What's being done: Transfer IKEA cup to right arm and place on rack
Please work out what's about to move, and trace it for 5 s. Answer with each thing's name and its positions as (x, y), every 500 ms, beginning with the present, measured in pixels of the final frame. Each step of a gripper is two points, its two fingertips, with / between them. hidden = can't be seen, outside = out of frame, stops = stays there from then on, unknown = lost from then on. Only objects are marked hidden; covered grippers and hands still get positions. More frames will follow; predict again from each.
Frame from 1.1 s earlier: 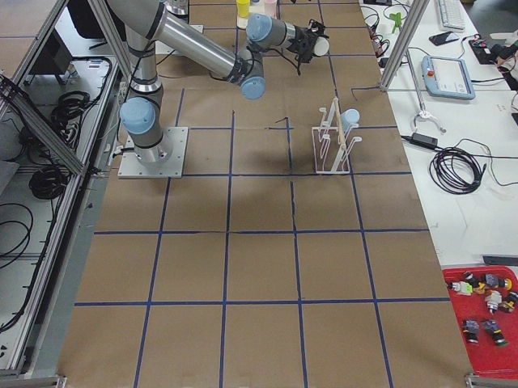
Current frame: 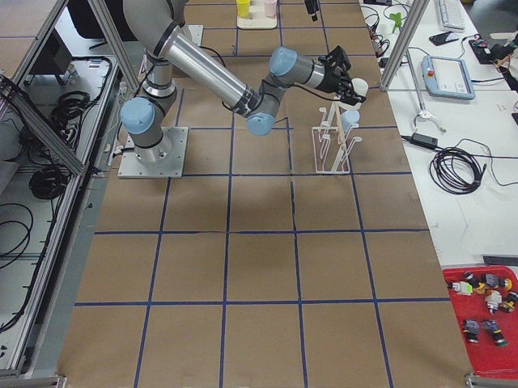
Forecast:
white cup: (354, 94) (359, 109) (365, 124) (368, 131) (366, 131) (363, 133) (359, 140) (356, 144) stops
robot's left gripper: (318, 14)/(317, 23) (294, 1)/(294, 10) outside/(279, 3) outside/(277, 1) stops
robot's right gripper: (361, 90)/(367, 102) (374, 116)/(379, 129) (375, 124)/(380, 138) (375, 126)/(380, 139) (373, 124)/(379, 137) (368, 126)/(374, 139) (366, 128)/(371, 141) (365, 123)/(372, 141) (359, 110)/(366, 130) (337, 88)/(342, 108) (301, 61)/(301, 81)

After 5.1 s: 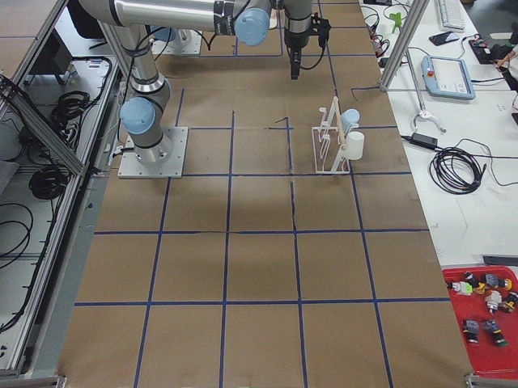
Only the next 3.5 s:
robot's right gripper: (294, 58)/(293, 78) (267, 51)/(265, 69) stops

